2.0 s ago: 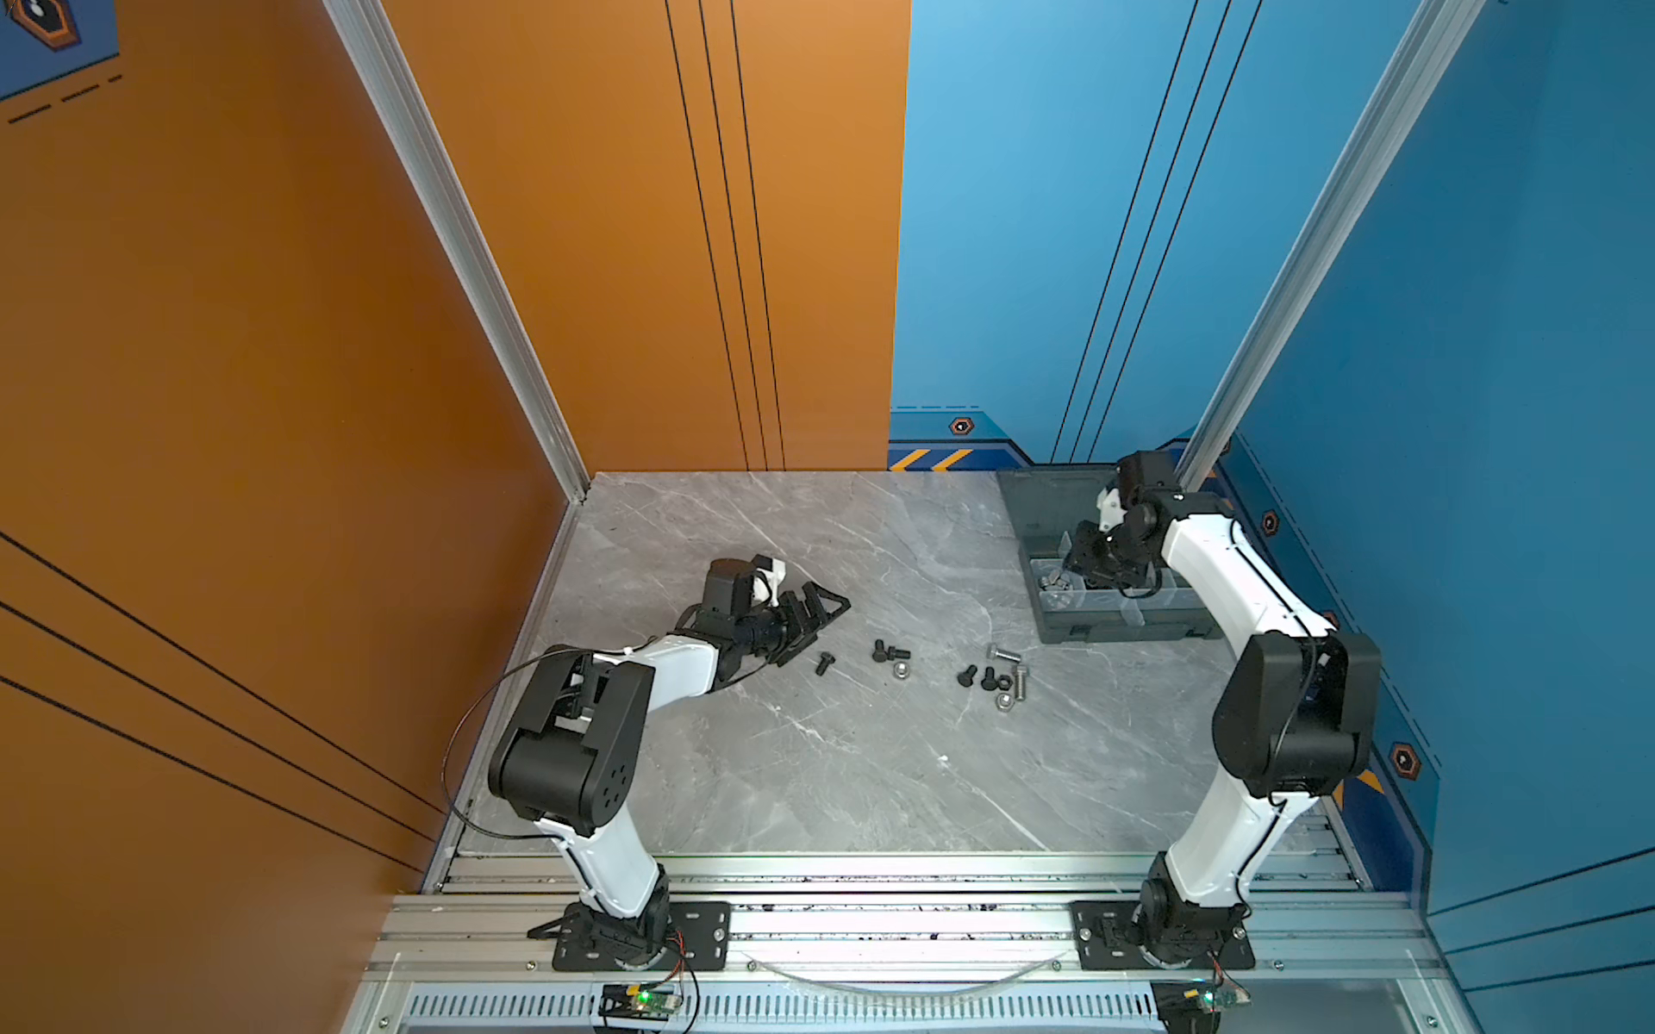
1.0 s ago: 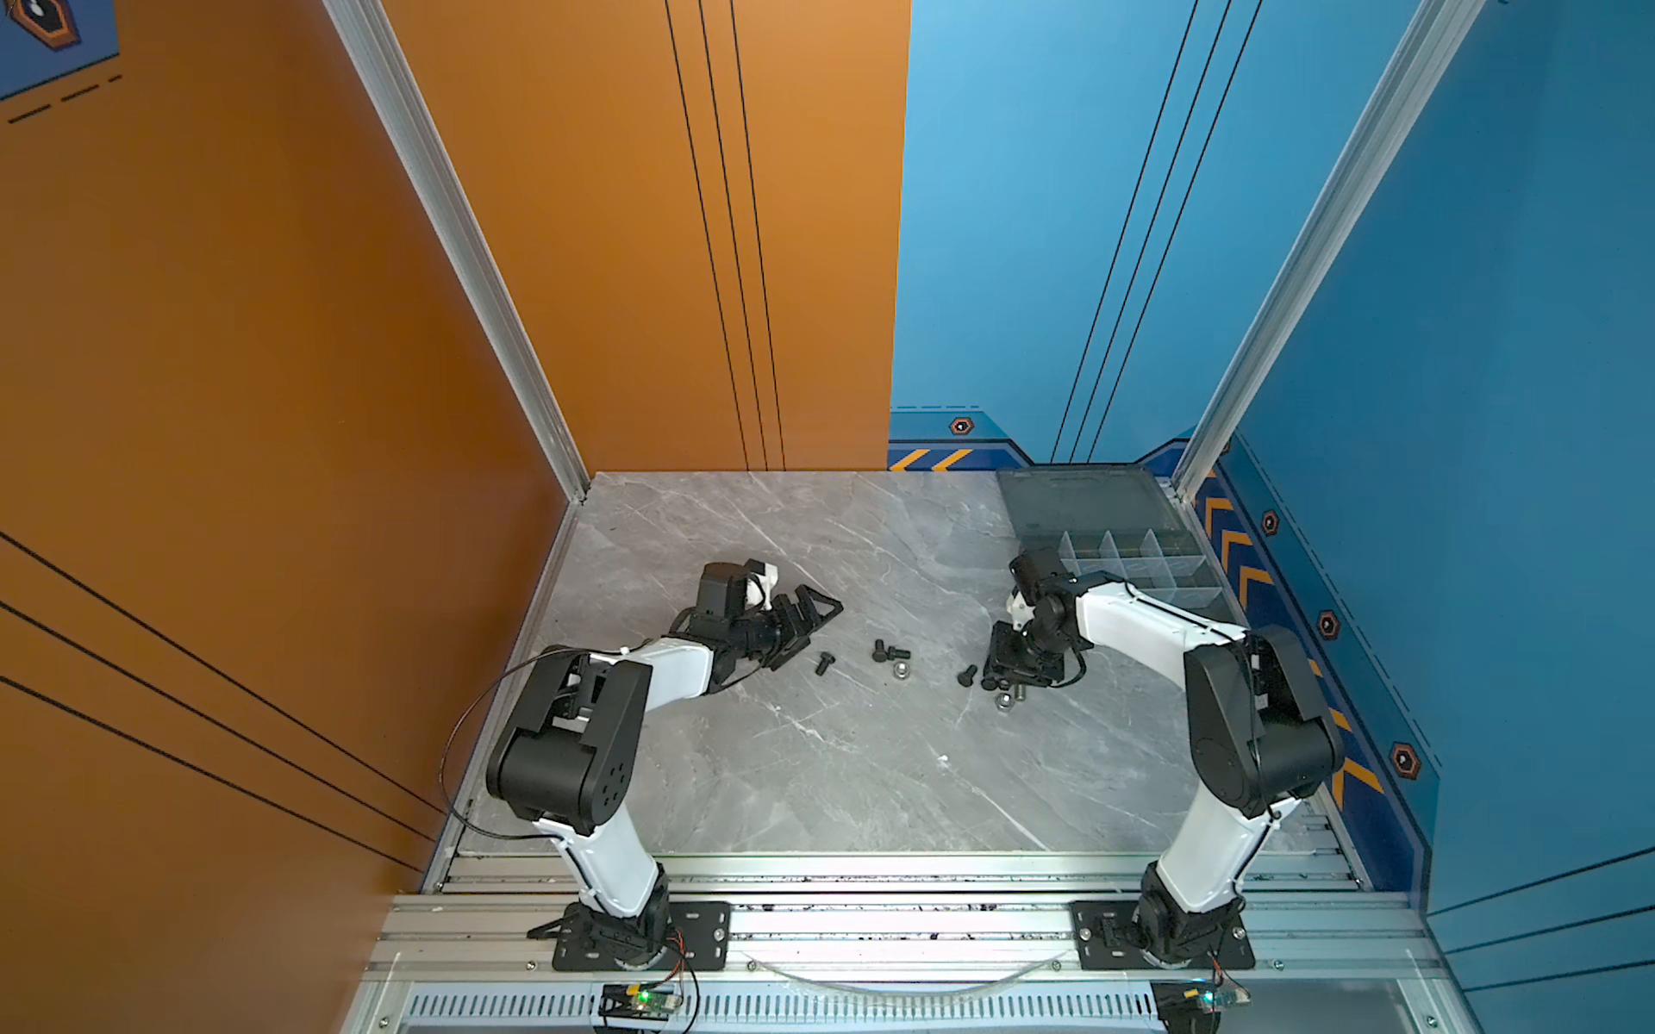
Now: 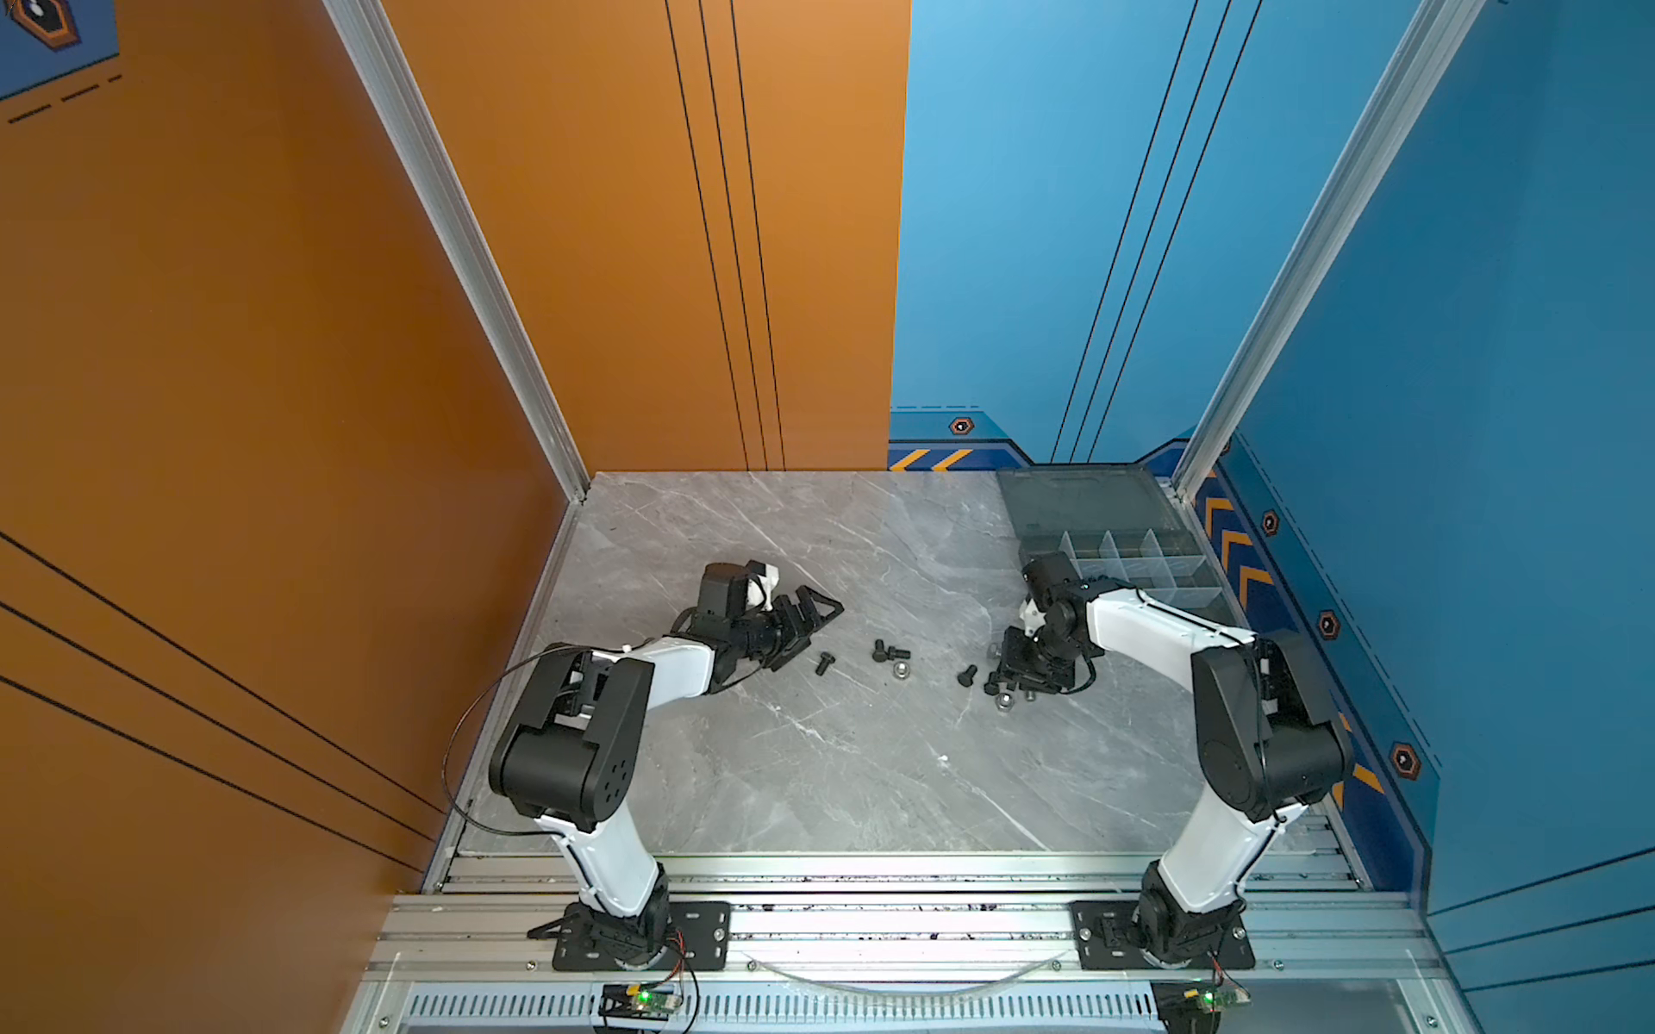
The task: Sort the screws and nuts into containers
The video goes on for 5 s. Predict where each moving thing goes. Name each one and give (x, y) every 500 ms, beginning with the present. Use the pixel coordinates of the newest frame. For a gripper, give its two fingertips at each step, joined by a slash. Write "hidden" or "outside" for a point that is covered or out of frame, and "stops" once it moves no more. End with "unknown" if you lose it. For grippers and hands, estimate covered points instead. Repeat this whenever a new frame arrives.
robot's right gripper: (998, 679)/(1020, 687) (1006, 686)/(1025, 693) (1008, 687)/(1020, 691) (1007, 680)/(1018, 684) (1021, 656)/(1025, 658) (1132, 542)/(1135, 544) (1119, 558)/(1122, 560) (1104, 565)/(1107, 567) (1094, 572)/(1110, 580) (1095, 543)/(1114, 553) (1008, 660)/(1032, 667)

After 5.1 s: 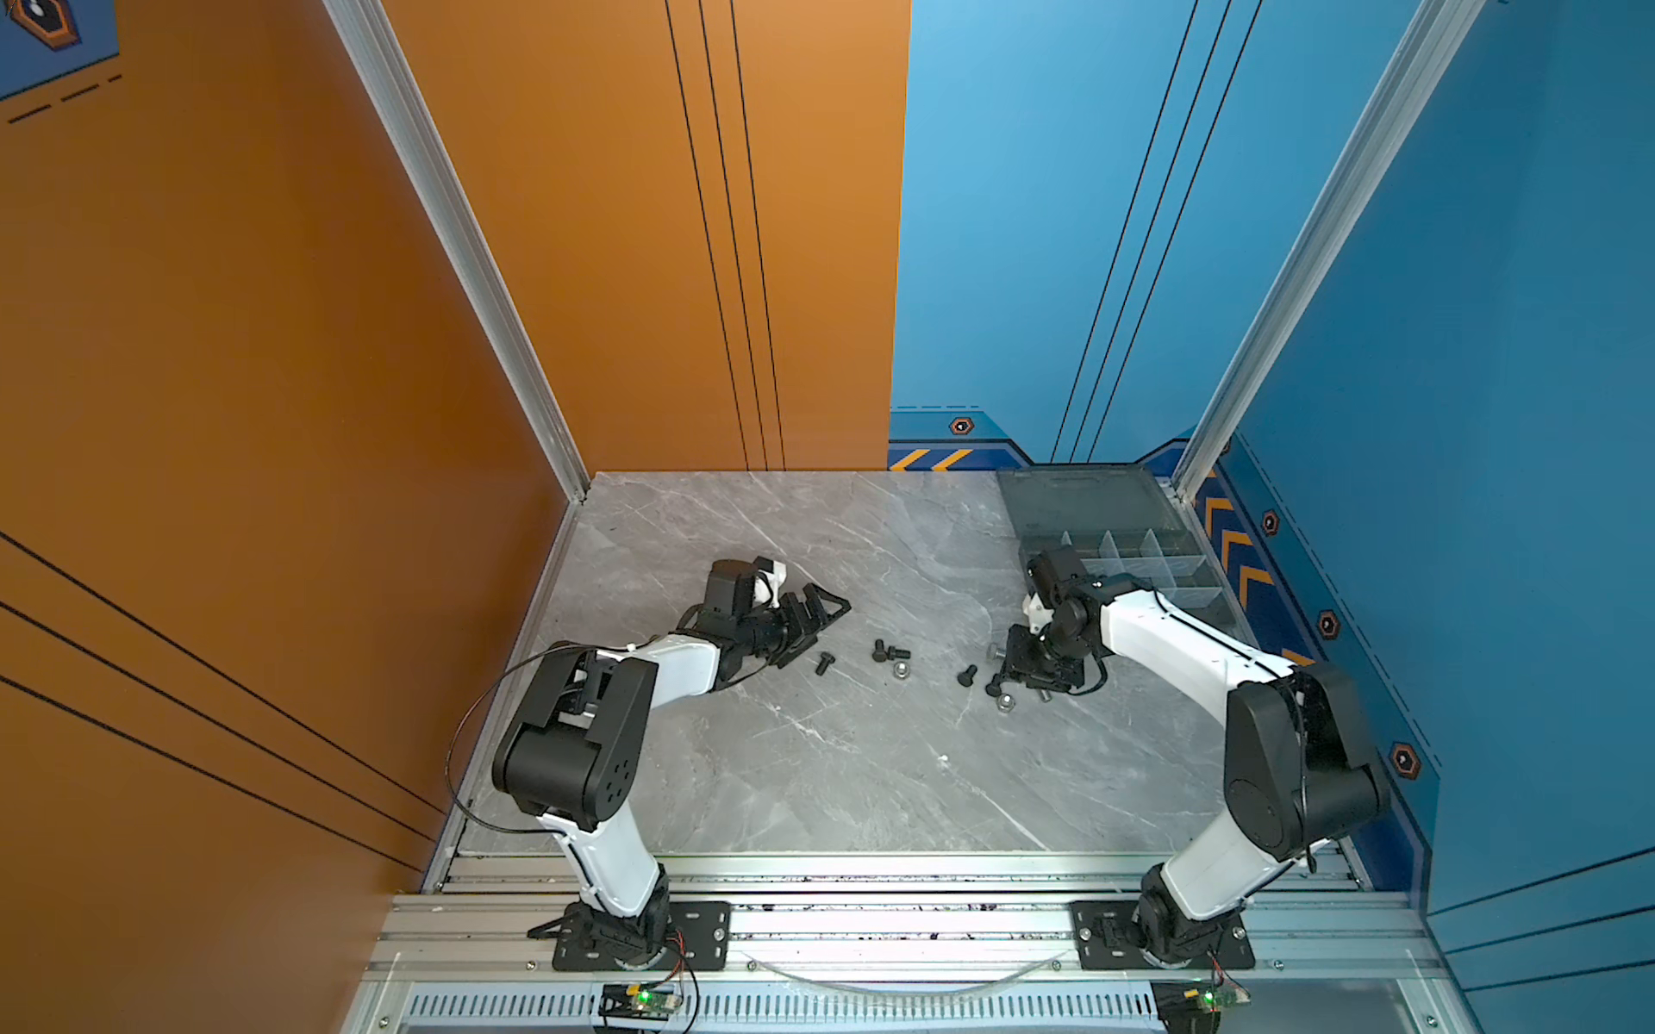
robot's right gripper: (1003, 677)/(1027, 684) (997, 692)/(1022, 697) (991, 695)/(1017, 699) (995, 698)/(1017, 700) (998, 699)/(1012, 700) (995, 700)/(1015, 701) (998, 702)/(1013, 703) (997, 703)/(1016, 704) (999, 706)/(1017, 707) (1001, 707)/(1015, 708) (1018, 646)/(1031, 649)

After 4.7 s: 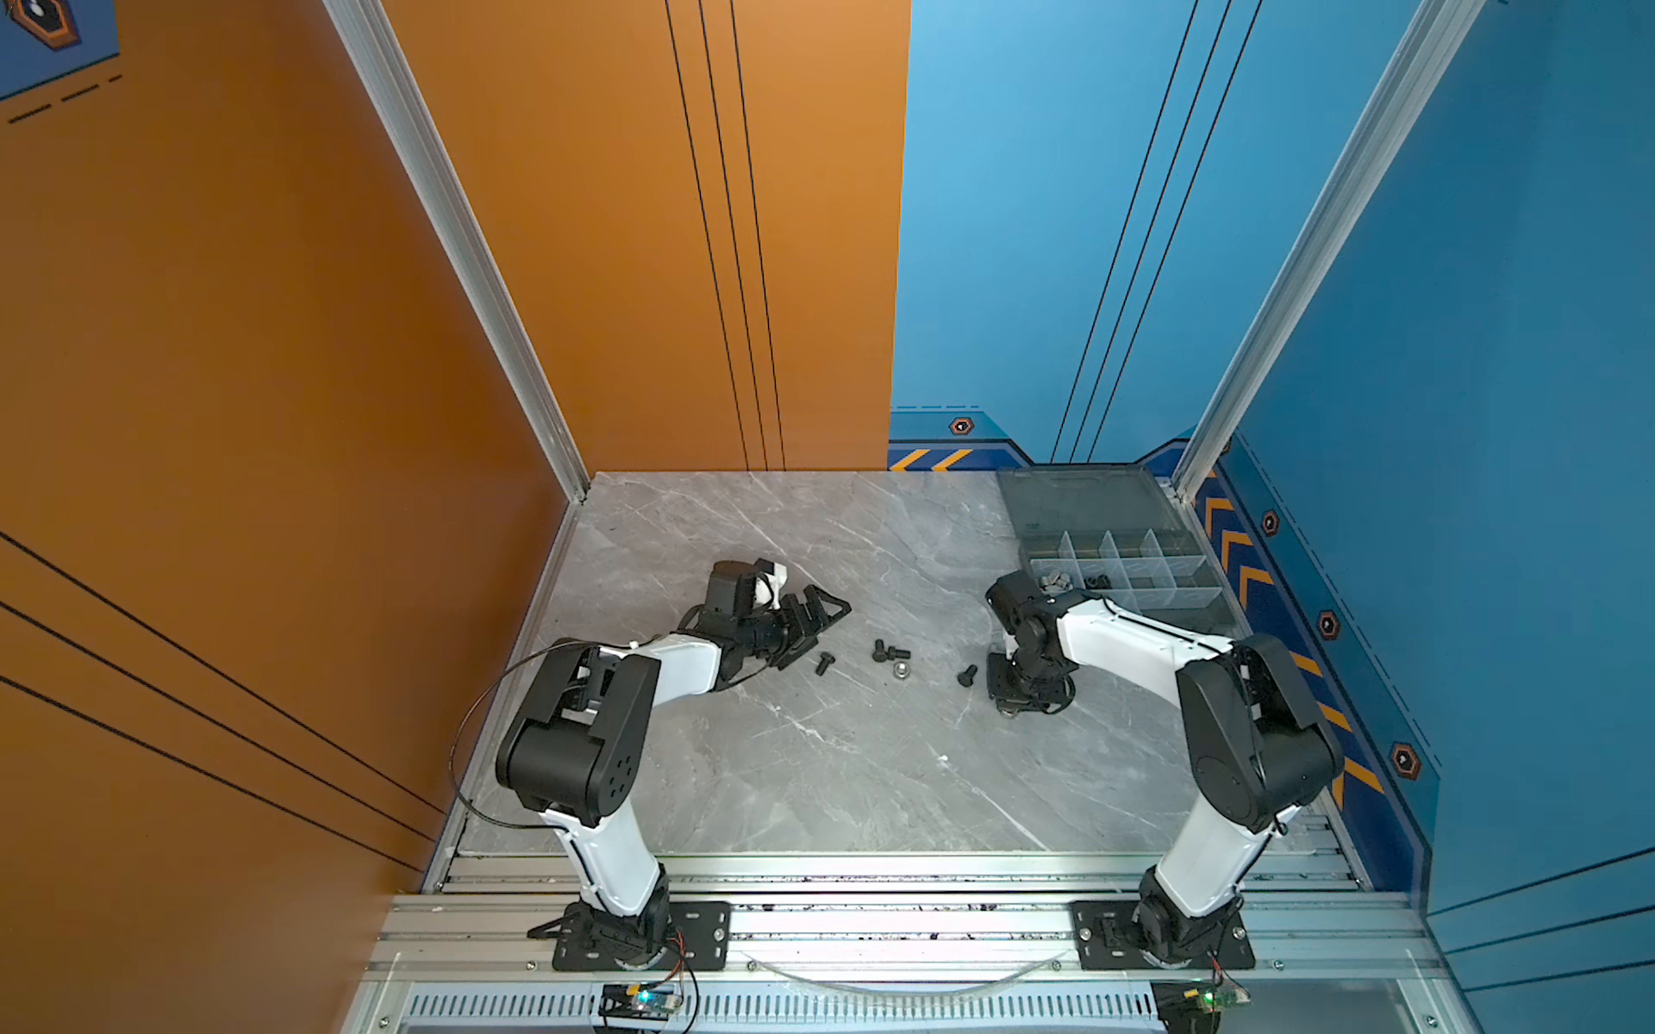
robot's right gripper: (1002, 706)/(1016, 707) (1068, 588)/(1081, 593) (1156, 555)/(1168, 561) (1154, 562)/(1165, 569) (1145, 557)/(1163, 567) (1118, 544)/(1142, 556) (953, 613)/(982, 616) (902, 667)/(932, 666) (894, 672)/(925, 671) stops

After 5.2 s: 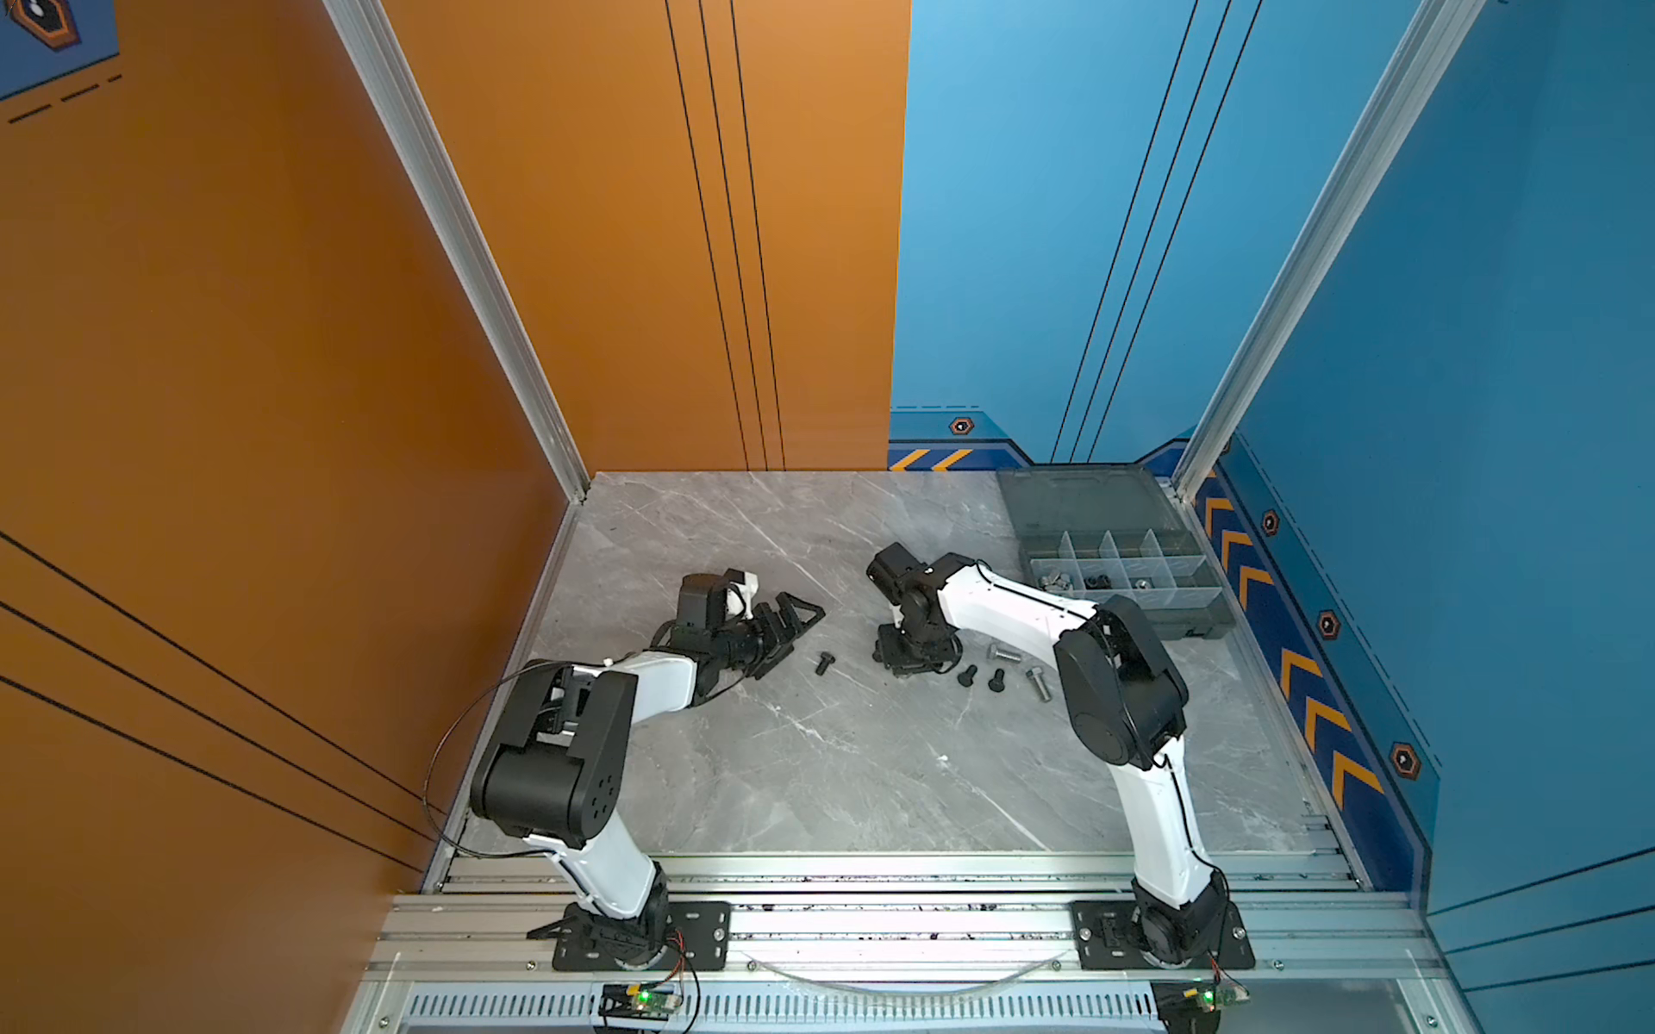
robot's right gripper: (897, 672)/(912, 670) (911, 659)/(923, 658) (1059, 568)/(1071, 573) (1141, 549)/(1152, 555) (1147, 560)/(1158, 566) (1144, 565)/(1155, 571) (1140, 562)/(1158, 573) (1065, 552)/(1088, 560) (949, 603)/(974, 598) (933, 643)/(958, 634) (859, 658)/(882, 644)

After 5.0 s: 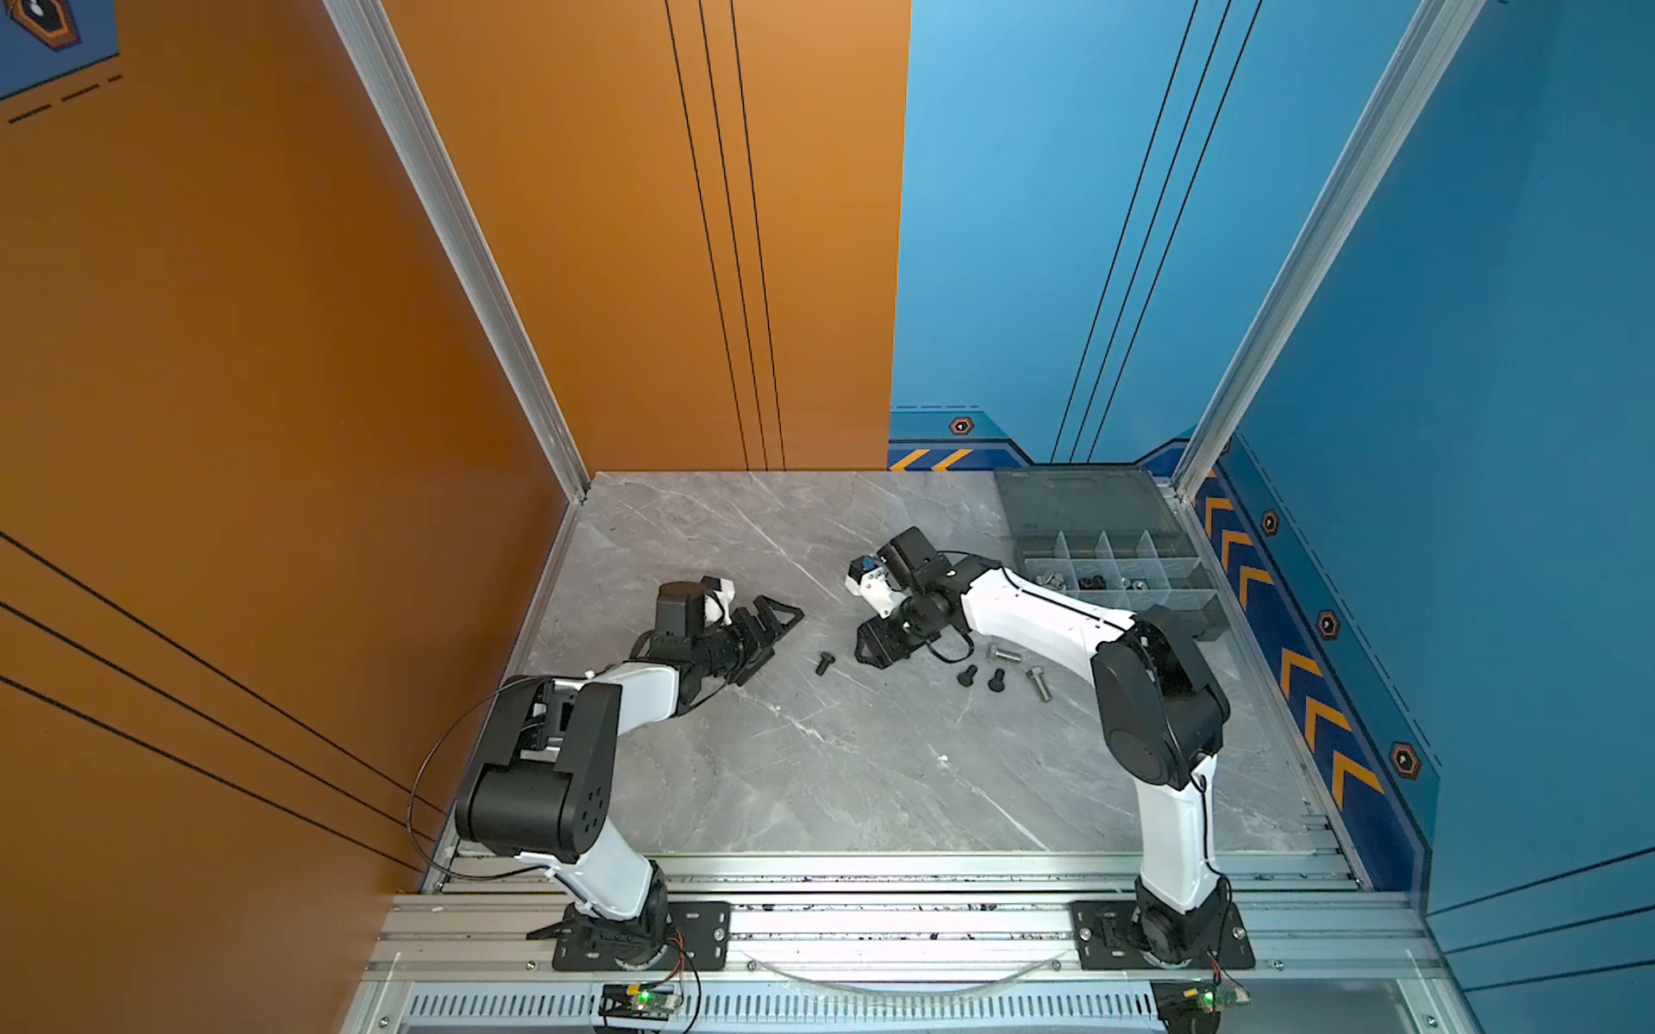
robot's left gripper: (774, 650)/(802, 615) (765, 654)/(796, 619) (765, 660)/(806, 644) (786, 666)/(821, 659) (805, 660)/(840, 657) (816, 658)/(843, 659) (821, 657)/(839, 659) (825, 655)/(839, 656) (882, 610)/(895, 612) (998, 562)/(1009, 566) (1037, 564)/(1046, 568)
robot's right gripper: (859, 658)/(882, 644) (820, 667)/(845, 653) (862, 645)/(889, 635) (884, 618)/(911, 611) (889, 619)/(916, 613) (895, 619)/(922, 613) (903, 619)/(930, 614) (923, 604)/(951, 601) (1013, 571)/(1043, 576) (1077, 591)/(1107, 605) (1103, 607)/(1133, 626)

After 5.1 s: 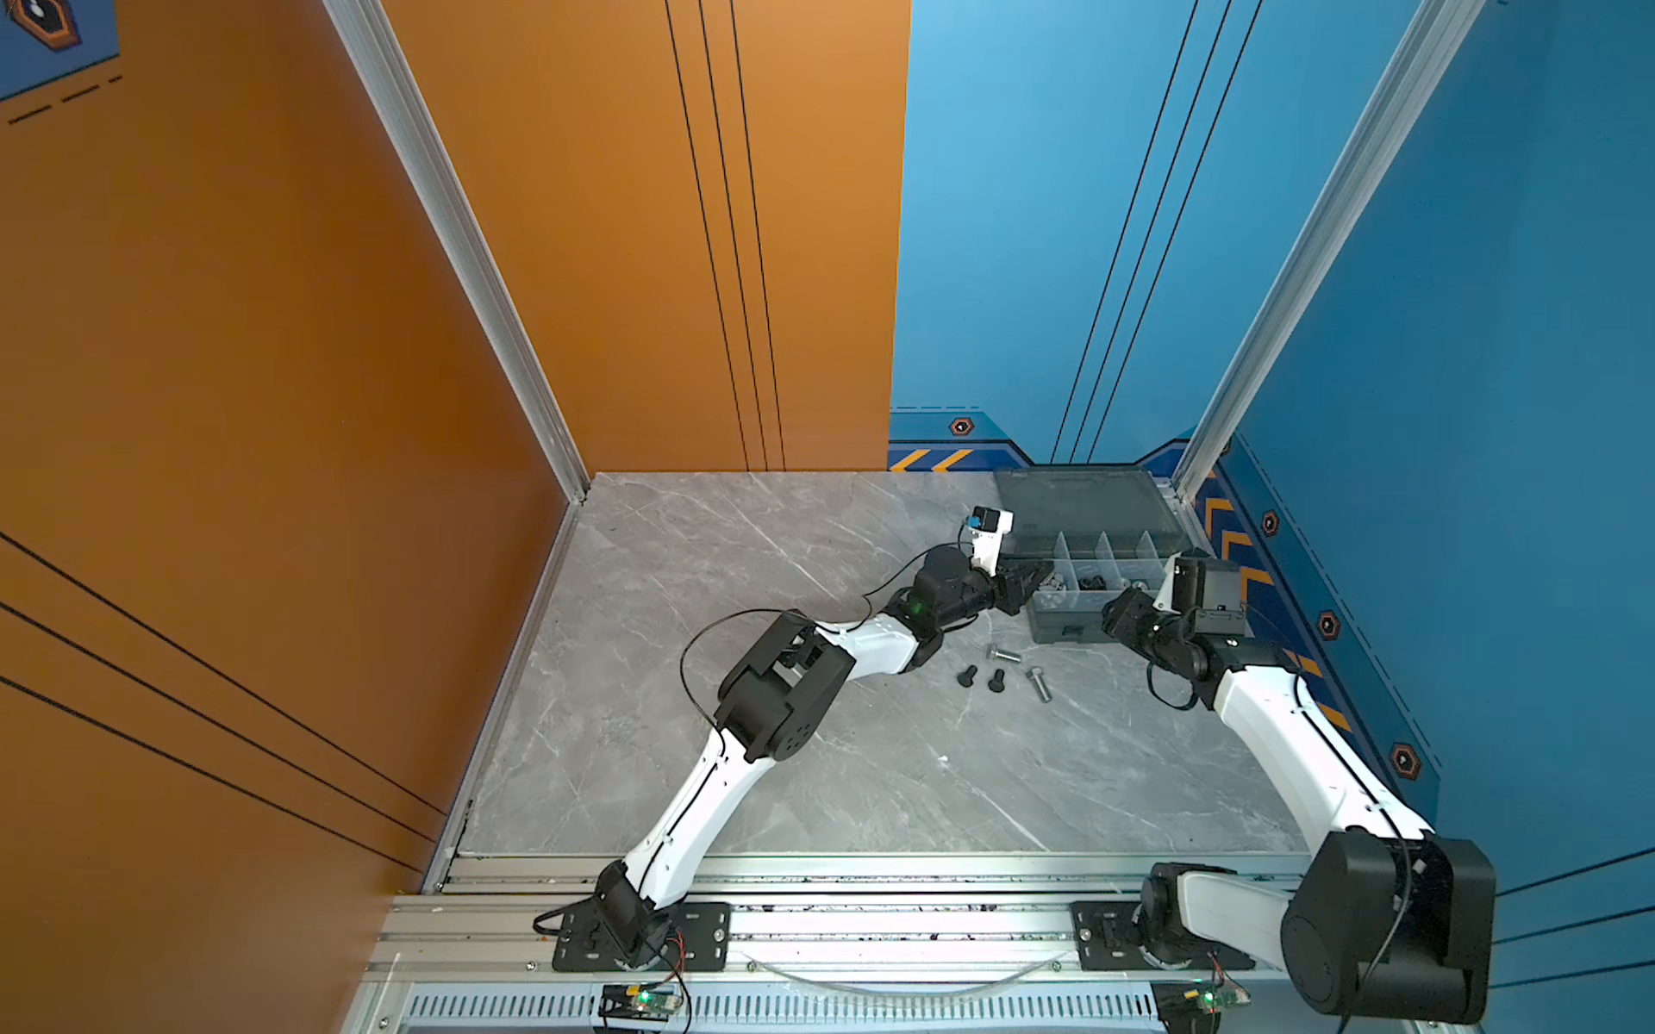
robot's left gripper: (1045, 560)/(1054, 564) (1063, 576)/(1072, 580) (1066, 583)/(1075, 587) (1064, 585)/(1073, 589) (1064, 586)/(1072, 589) (1061, 584)/(1075, 590) (1035, 577)/(1051, 583) (923, 552)/(940, 552) (850, 622)/(888, 615) (786, 646)/(839, 629) (769, 654)/(821, 634)
robot's right gripper: (1106, 609)/(1135, 627) (1108, 610)/(1137, 630) (1110, 611)/(1138, 631) (1108, 611)/(1137, 631) (1107, 611)/(1135, 631) (1107, 611)/(1135, 631) (1082, 605)/(1110, 623) (966, 604)/(996, 606) (908, 636)/(936, 627) (870, 640)/(897, 631) (860, 649)/(886, 642)

